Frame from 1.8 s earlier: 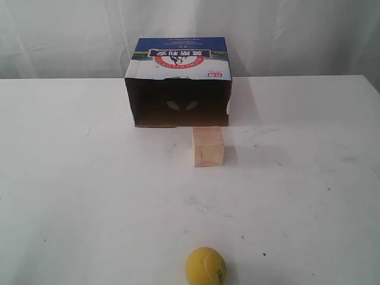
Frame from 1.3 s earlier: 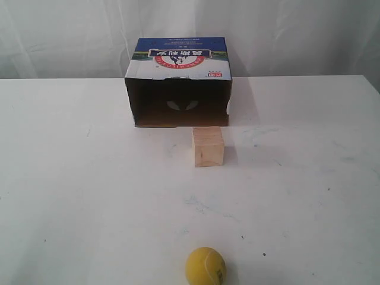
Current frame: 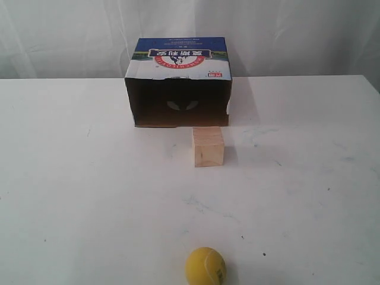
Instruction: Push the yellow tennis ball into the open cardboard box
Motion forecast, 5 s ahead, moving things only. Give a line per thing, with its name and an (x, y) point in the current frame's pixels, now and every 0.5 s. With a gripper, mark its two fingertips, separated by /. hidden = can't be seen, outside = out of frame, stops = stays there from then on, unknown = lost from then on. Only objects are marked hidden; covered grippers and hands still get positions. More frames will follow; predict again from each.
yellow tennis ball: (205, 267) (205, 267) (205, 267) (205, 267) (205, 267) (206, 267) (206, 265) (199, 256) (162, 227) (128, 201) (96, 176)
robot's left gripper: outside outside outside/(1, 127) (176, 183)/(179, 184) (206, 227)/(208, 229) (207, 252)/(210, 254) (214, 272)/(216, 275) (200, 248)/(202, 250) (165, 169)/(167, 172) (122, 185)/(124, 187) (86, 176)/(87, 178)

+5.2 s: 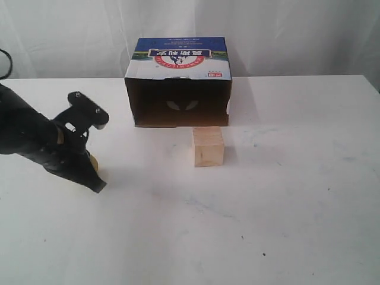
yellow tennis ball: (84, 166) (48, 156) (76, 158) (92, 174) (105, 184) (113, 184) (121, 184) (121, 177) (118, 167) (114, 153) (109, 137)
robot's left gripper: (85, 166)/(87, 167) (31, 139)/(33, 140) (92, 154)/(94, 155) (121, 124)/(123, 125) (113, 171)/(115, 173) (130, 178)/(131, 180) (140, 170)/(142, 171) (140, 143)/(142, 145) (115, 167)/(116, 168) (126, 164)/(127, 166) (103, 123)/(104, 124)

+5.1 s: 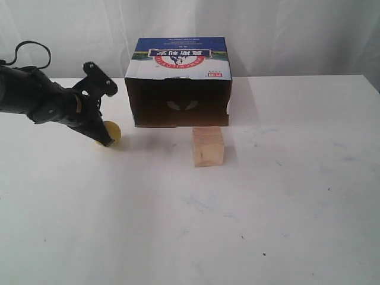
yellow tennis ball: (107, 134) (127, 137) (133, 140) (130, 139) (126, 140) (132, 143) (138, 142) (141, 139) (140, 140) (148, 138) (156, 136)
robot's left gripper: (103, 125)/(105, 127) (138, 129)/(139, 131) (151, 136)/(152, 137) (157, 127)/(158, 128) (137, 119)/(138, 121) (129, 131)/(131, 133) (151, 130)/(152, 132) (157, 126)/(159, 127) (146, 103)/(147, 105) (104, 147)/(105, 149) (138, 50)/(139, 52)

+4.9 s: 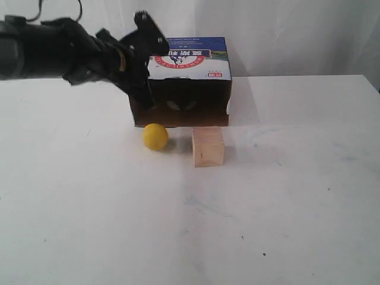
yellow tennis ball: (155, 137) (163, 135) (170, 133) (176, 127) (177, 101) (180, 87) (178, 94) (171, 109) (162, 110) (164, 98) (167, 85)
robot's left gripper: (149, 72)/(150, 73) (139, 148)/(141, 149) (147, 146)/(148, 147) (165, 158)/(166, 159) (172, 83)/(174, 85) (171, 121)/(172, 123) (156, 172)/(158, 173) (118, 210)/(120, 212) (106, 186)/(108, 188) (53, 202)/(55, 204) (8, 245)/(10, 248)

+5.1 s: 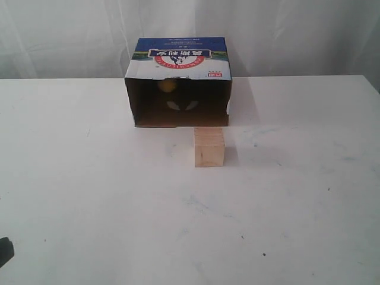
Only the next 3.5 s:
yellow tennis ball: (167, 83) (161, 78) (158, 83) (163, 88) (167, 88) (162, 85) (154, 81) (152, 81)
robot's left gripper: (4, 247)/(6, 249) (1, 276)/(3, 278) outside outside outside outside stops

